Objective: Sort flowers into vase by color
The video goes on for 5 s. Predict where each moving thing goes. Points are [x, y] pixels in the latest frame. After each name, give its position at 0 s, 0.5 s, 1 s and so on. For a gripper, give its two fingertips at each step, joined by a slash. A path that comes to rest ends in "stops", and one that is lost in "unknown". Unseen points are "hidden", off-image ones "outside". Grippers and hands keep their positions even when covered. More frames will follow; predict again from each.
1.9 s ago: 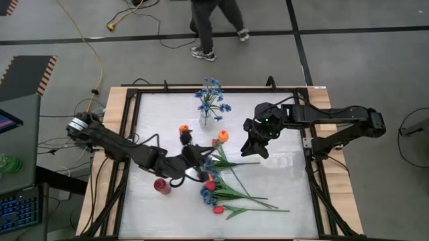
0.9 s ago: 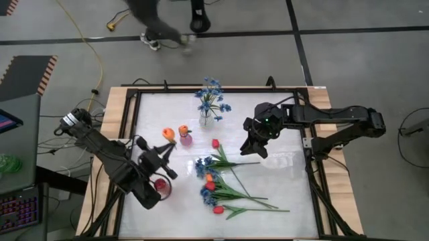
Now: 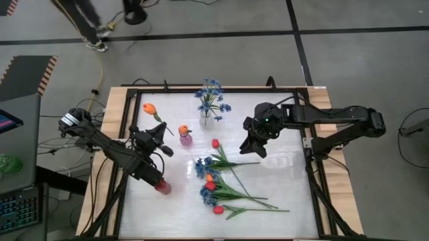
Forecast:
orange tulip: [157, 117] [156, 125] [172, 137] [186, 141] [180, 134] [152, 120] [146, 114] [155, 114] [162, 117] [164, 120] [167, 124]
robot's left gripper: [166, 124]/[166, 124] [168, 133]/[168, 133] [179, 143]/[179, 143] [189, 146]/[189, 146] [183, 135]/[183, 135] [157, 124]/[157, 124] [161, 120]/[161, 120] [169, 121]/[169, 121] [172, 122]/[172, 122] [170, 120]/[173, 124] [167, 119]/[171, 126]

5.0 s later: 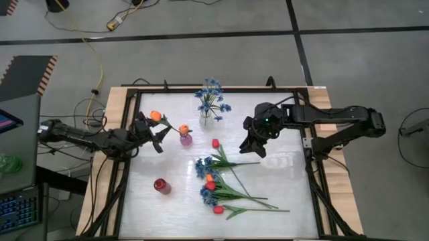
robot's left gripper: [167, 119]/[171, 126] [167, 127]/[170, 135] [167, 129]/[170, 137] stops
robot's right gripper: [240, 152]/[240, 148] [239, 152]/[240, 148] [232, 166]/[233, 161] [228, 171]/[227, 165] [227, 170]/[226, 165] [225, 172]/[225, 163] [224, 170]/[222, 160] [225, 169]/[224, 159] [225, 166]/[224, 162] [220, 162]/[220, 161] [222, 160]/[222, 158]

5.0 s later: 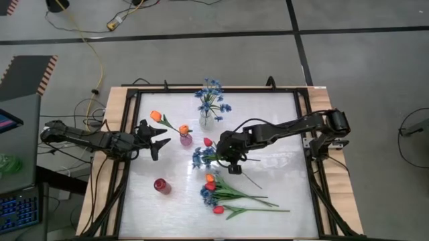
blue flower sprig: [219, 158] [219, 158] [219, 158] [219, 159] [219, 159] [219, 159] [219, 158] [218, 153] [241, 137] [221, 121] [208, 106]
red tulip: [228, 161] [229, 160] [229, 160] [229, 161] [229, 162] [226, 169] stops
robot's right gripper: [222, 160]/[222, 158] [222, 160]/[222, 158] [222, 161]/[222, 159] [222, 161]/[222, 160] [223, 161]/[223, 159] [223, 161]/[223, 159] [223, 159]/[223, 158] [225, 153]/[225, 152] [231, 136]/[231, 135] [212, 119]/[213, 118] [204, 107]/[204, 106]

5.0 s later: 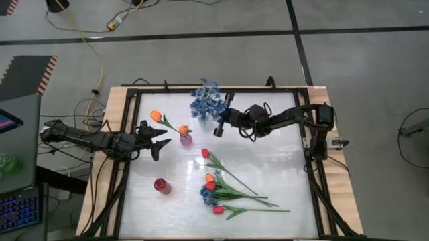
blue flower sprig: [208, 106] [206, 106] [204, 103] [204, 104] [204, 110] [205, 115] [209, 116] [213, 118] stops
robot's right gripper: [204, 107]/[204, 106] [203, 109]/[203, 107] [202, 109]/[203, 107] [202, 109]/[203, 107] [201, 115]/[203, 109] [205, 117]/[207, 111] [208, 119]/[211, 111] [214, 123]/[217, 113] [229, 129]/[232, 120] [230, 152]/[233, 143] [235, 179]/[235, 169]

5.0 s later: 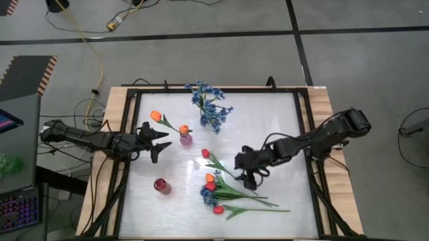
orange tulip: [235, 191] [235, 191] [235, 191] [235, 191] [235, 191] [235, 191] [235, 191] [235, 191] [233, 190] [230, 188] [227, 186]
red tulip: [237, 195] [237, 195] [237, 195] [237, 195] [237, 195] [237, 195] [237, 194] [237, 194] [236, 192] [233, 190] [231, 188]
robot's right gripper: [235, 179]/[235, 169] [240, 190]/[239, 179] [234, 183]/[234, 173] [241, 196]/[240, 185] [241, 198]/[241, 187] [244, 198]/[244, 188] [244, 196]/[244, 191] [242, 197]/[242, 192] [242, 196]/[242, 193] [242, 195]/[242, 193] [237, 188]/[237, 187]

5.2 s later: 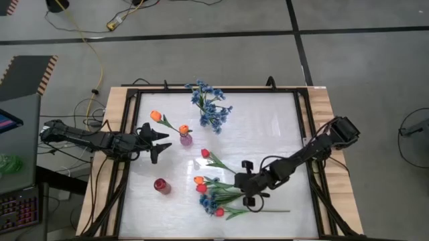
red tulip: [227, 168] [227, 168] [227, 168] [227, 168] [227, 168] [227, 168] [227, 167] [225, 167] [221, 167] [210, 168] [200, 169]
orange tulip: [226, 185] [220, 175] [218, 173] [219, 175] stops
red tulip: [230, 187] [224, 177] [221, 174] [222, 176] stops
robot's right gripper: [235, 186]/[235, 185] [227, 174]/[227, 173] [227, 175]/[227, 174] [227, 178]/[227, 173] [226, 168]/[227, 162] [230, 168]/[231, 162] [231, 170]/[232, 166] [231, 168]/[231, 168] [227, 168]/[227, 168] [218, 168]/[218, 168] [205, 168]/[205, 168]

